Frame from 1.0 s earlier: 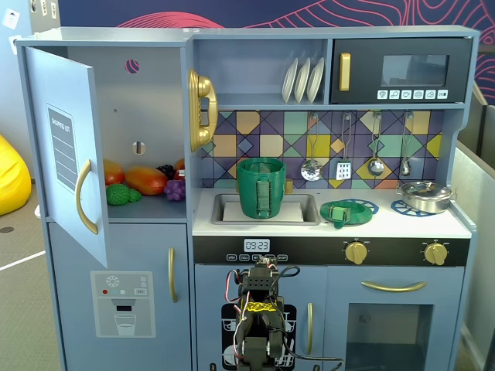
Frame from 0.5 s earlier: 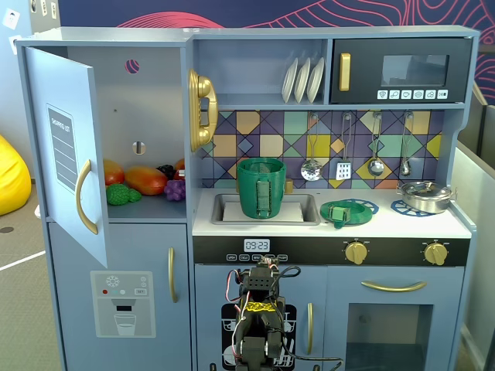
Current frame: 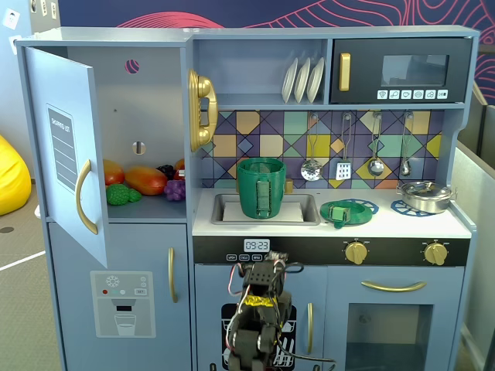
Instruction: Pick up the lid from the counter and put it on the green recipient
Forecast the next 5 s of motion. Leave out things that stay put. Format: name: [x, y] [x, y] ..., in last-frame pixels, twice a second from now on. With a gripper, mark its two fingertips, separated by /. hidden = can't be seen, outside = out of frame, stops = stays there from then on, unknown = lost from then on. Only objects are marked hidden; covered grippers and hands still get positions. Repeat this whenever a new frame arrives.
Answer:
green round lid: [346, 213] [346, 213] [346, 213] [346, 213] [346, 213] [346, 213] [347, 208] [338, 181] [305, 157] [269, 155] [259, 159]
black robot gripper: [276, 280]/[282, 280] [300, 232]/[309, 233] [312, 224]/[329, 225] [324, 216]/[349, 216] [328, 214]/[348, 215] [332, 212]/[348, 214] [334, 206]/[348, 209] [325, 180]/[339, 183] [295, 158]/[309, 159] [264, 155]/[279, 156] [255, 158]/[271, 158]

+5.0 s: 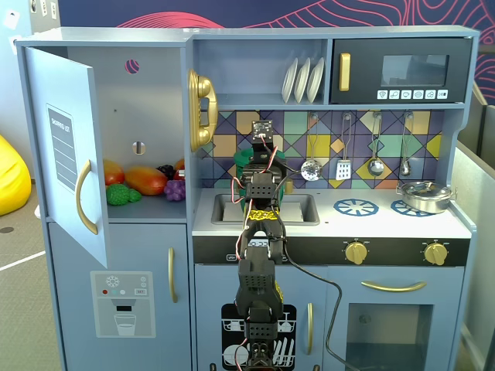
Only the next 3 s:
black robot gripper: [255, 158]/[271, 158] [256, 164]/[271, 164] [254, 162]/[278, 162] [254, 177]/[276, 177] [262, 267]/[272, 267] [258, 285]/[265, 285] [257, 285]/[264, 285]

